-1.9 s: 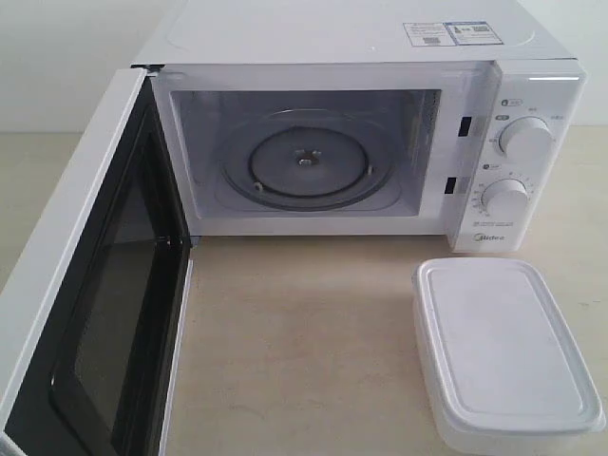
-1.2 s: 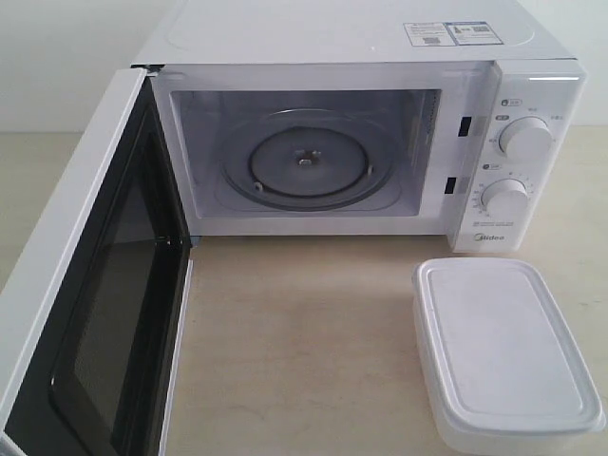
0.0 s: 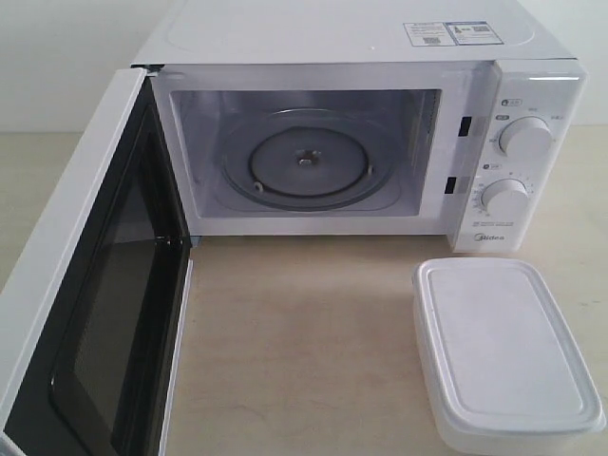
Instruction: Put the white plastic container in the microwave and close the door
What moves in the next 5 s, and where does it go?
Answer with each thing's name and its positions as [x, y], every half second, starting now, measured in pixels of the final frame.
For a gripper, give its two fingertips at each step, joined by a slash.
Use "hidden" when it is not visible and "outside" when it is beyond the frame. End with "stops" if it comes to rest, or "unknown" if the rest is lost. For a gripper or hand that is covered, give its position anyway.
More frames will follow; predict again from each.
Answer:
white plastic container: [505, 354] [505, 354] [505, 354] [505, 354] [505, 354] [505, 354] [505, 354] [505, 354] [505, 354] [503, 356] [476, 354]
robot's right gripper: outside outside outside [580, 172]/[580, 172] [518, 246]/[519, 246] [554, 230]/[554, 230] [574, 263]/[576, 273] [561, 256]/[567, 283] [562, 260]/[570, 282] [551, 302]/[563, 324] [540, 328]/[542, 332]

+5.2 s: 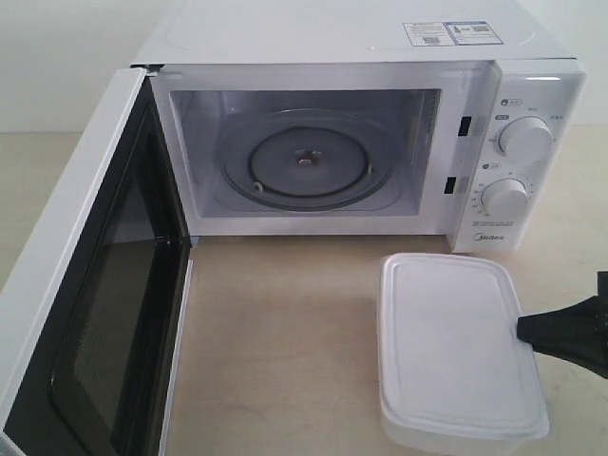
white plastic container: [459, 352] [438, 313] [340, 254] [325, 304] [349, 326] [364, 311] [377, 286] [378, 270] [332, 290] [349, 249] [316, 212]
robot's right gripper: [520, 330]/[521, 332] [508, 293]/[509, 295] [429, 231]/[431, 233] [409, 277]/[411, 279] [421, 314]/[425, 315] [424, 273]/[428, 275] [446, 236]/[450, 237] [429, 241]/[433, 241] [389, 269]/[392, 270] [440, 250]/[441, 252] [380, 235]/[381, 237]

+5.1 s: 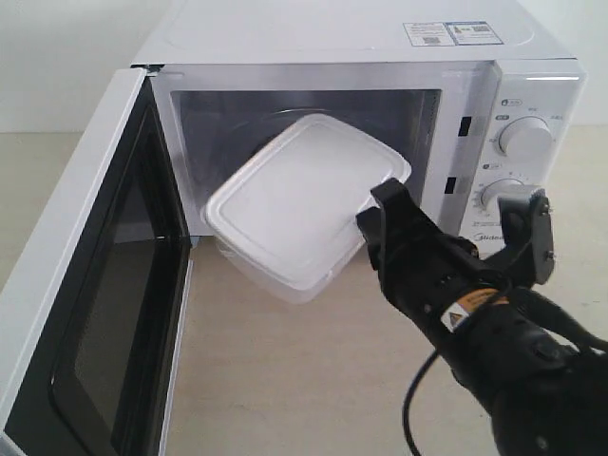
white plastic container: [306, 206] [301, 171] [301, 151] [306, 150] [308, 158] [307, 162] [307, 162] [306, 158] [300, 142] stops
robot's right gripper: [366, 216]/[367, 218] [335, 187]/[336, 189] [335, 146]/[336, 148] [346, 160]/[347, 163] [341, 142]/[352, 173] [351, 140]/[368, 174] [314, 193]/[314, 193] [289, 191]/[289, 191] [277, 172]/[277, 172] [309, 270]/[310, 270] outside

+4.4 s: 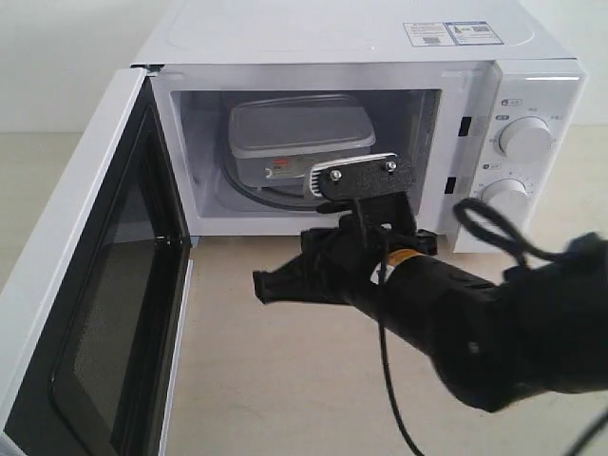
robot's left gripper: outside outside outside outside outside outside outside/[2, 325] [14, 299]/[17, 300] [16, 249]/[19, 251] [16, 237]/[20, 238] [16, 236]/[20, 237]
robot's right gripper: [305, 233]/[305, 233] outside outside outside outside outside outside outside outside [600, 452]/[600, 452] outside

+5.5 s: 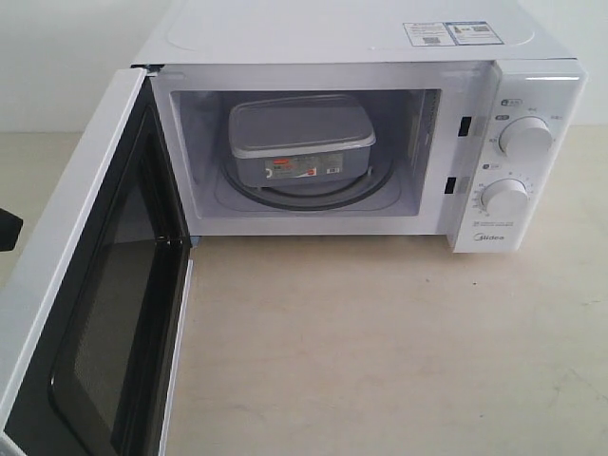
microwave door: [103, 290] [103, 290] [103, 290] [103, 290] [103, 290] [103, 290] [103, 290] [103, 290] [156, 277] [290, 230] [317, 170]
robot's left gripper: [17, 234]/[20, 236] [17, 233]/[20, 234] [17, 233]/[20, 234] [17, 233]/[20, 234] [17, 233]/[20, 234] [18, 231]/[21, 232] [11, 160]/[14, 160] outside [84, 257]/[86, 259] [173, 217]/[175, 219] [210, 164]/[212, 167]

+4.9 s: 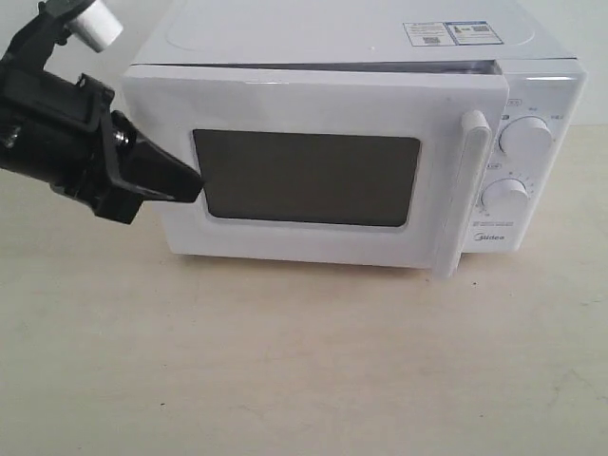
robot's left gripper: [201, 191]/[203, 193] [213, 153]/[216, 155] [218, 166]/[220, 169] [221, 177]/[223, 180] [221, 177]/[223, 180] [221, 177]/[223, 180] [221, 176]/[223, 178] [220, 171]/[222, 173] [219, 170]/[221, 172] [198, 154]/[201, 156] [167, 139]/[170, 141]
robot's right gripper: outside outside outside outside outside [484, 54]/[485, 54] [429, 112]/[430, 112] [435, 112]/[435, 112] [417, 83]/[418, 83] [469, 60]/[470, 60] outside

